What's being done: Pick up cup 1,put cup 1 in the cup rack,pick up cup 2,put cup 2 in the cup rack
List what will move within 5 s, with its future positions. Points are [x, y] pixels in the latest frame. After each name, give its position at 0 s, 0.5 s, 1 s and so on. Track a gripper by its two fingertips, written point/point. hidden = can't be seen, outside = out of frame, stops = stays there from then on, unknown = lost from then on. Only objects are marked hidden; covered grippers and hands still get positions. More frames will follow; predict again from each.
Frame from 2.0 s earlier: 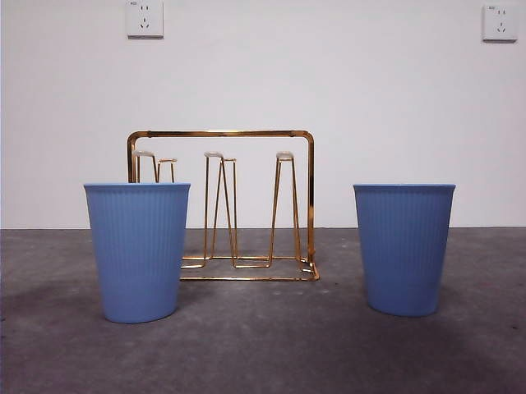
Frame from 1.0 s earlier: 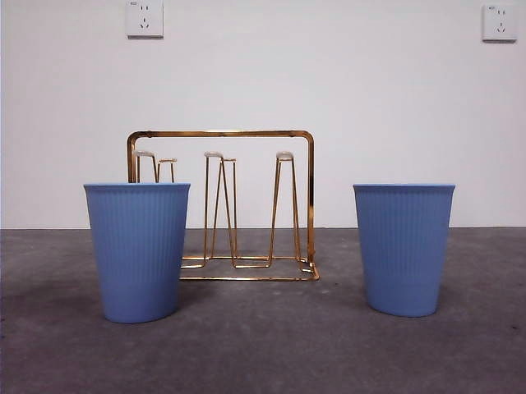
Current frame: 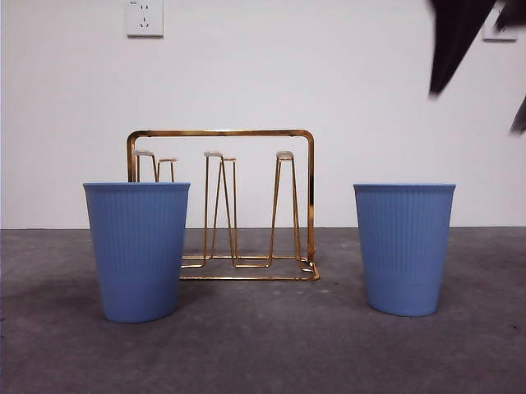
blue ribbed cup: [404, 246] [403, 245] [397, 191] [381, 7] hidden hidden hidden hidden hidden hidden hidden
right gripper: [433, 96]/[512, 134] [408, 205]/[466, 219] [441, 227]/[448, 227] outside outside outside outside outside outside outside outside

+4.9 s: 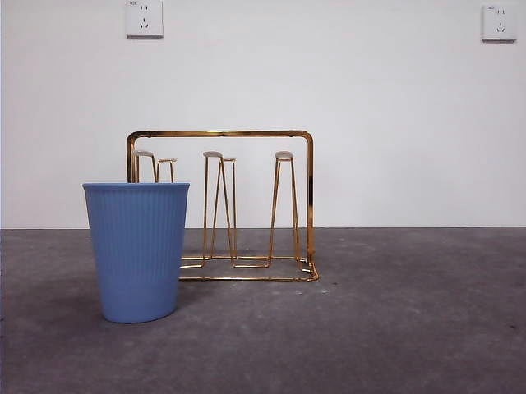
blue ribbed cup: hidden hidden [296, 15] [288, 58] [282, 96] [273, 107] [277, 138] [281, 171] [281, 194] [282, 202] [285, 203]
left gripper: outside outside outside outside [251, 90]/[312, 86] [244, 101]/[301, 99] [247, 130]/[304, 129] [250, 163]/[308, 163] [251, 185]/[310, 188] [251, 191]/[311, 195] [253, 199]/[317, 201]

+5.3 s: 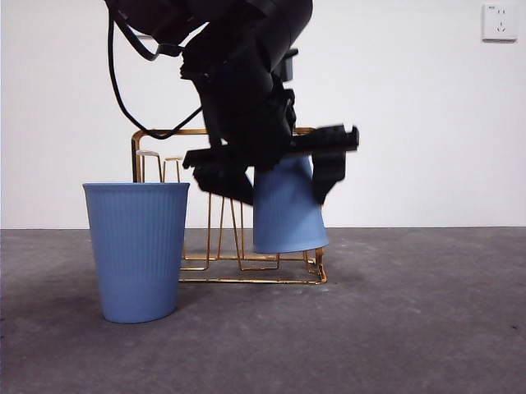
blue ribbed cup: [137, 249] [137, 249] [137, 249] [137, 249] [137, 249] [137, 249] [137, 249] [137, 249] [137, 249] [130, 239] [122, 228]
left gripper: [254, 205]/[321, 205] [256, 223]/[327, 225] [260, 232]/[337, 230] [285, 240]/[371, 225] [357, 209]/[457, 170] outside outside outside outside outside outside
right gripper: outside outside outside outside outside outside outside [190, 69]/[247, 113] [156, 153]/[232, 185] [151, 213]/[197, 228] [163, 237]/[168, 240]

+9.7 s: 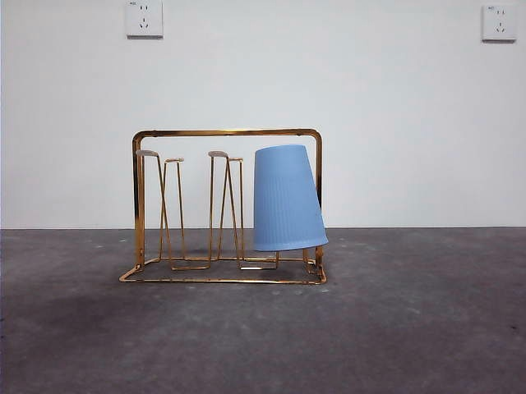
blue ribbed cup: hidden [124, 26] [143, 73] [151, 125] [154, 171] [148, 196] stops
left gripper: outside outside [107, 41]/[166, 39] [122, 94]/[178, 96] [130, 140]/[183, 145] [127, 163]/[181, 170] [124, 166]/[178, 173] [107, 195]/[174, 200] [80, 228]/[154, 229] [47, 185]/[119, 177] [2, 51]/[35, 49]

